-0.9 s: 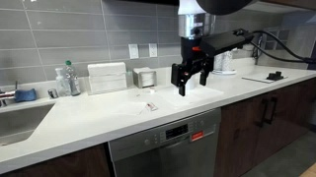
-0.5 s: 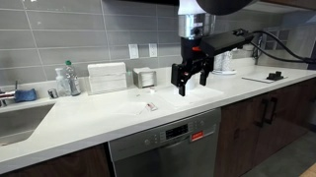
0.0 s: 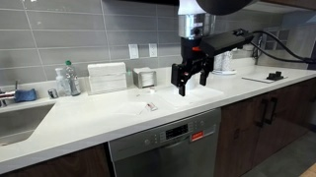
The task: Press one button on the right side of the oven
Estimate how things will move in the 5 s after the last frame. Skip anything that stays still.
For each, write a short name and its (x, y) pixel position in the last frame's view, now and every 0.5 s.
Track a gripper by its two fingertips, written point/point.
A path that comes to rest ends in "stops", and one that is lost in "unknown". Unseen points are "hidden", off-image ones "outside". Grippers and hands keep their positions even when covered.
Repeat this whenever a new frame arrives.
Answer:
gripper: (202, 85)/(183, 95) (202, 85)/(183, 94) (197, 82)/(181, 92) (191, 88)/(176, 96) (193, 103)/(185, 108) (192, 115)/(190, 115) (197, 116)/(197, 116) (202, 116)/(202, 116) (205, 122)/(205, 122) (209, 125)/(209, 125) (207, 123)/(207, 123)

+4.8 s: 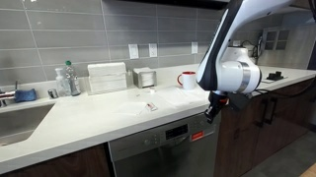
gripper: (209, 123)/(209, 123) (206, 123)/(205, 123) (205, 124)/(205, 124) (204, 125)/(204, 125) (204, 125)/(204, 125) (204, 124)/(204, 124) (204, 124)/(203, 124) (203, 124)/(203, 124) (203, 124)/(203, 124) (203, 124)/(203, 124) (203, 135)/(203, 135)

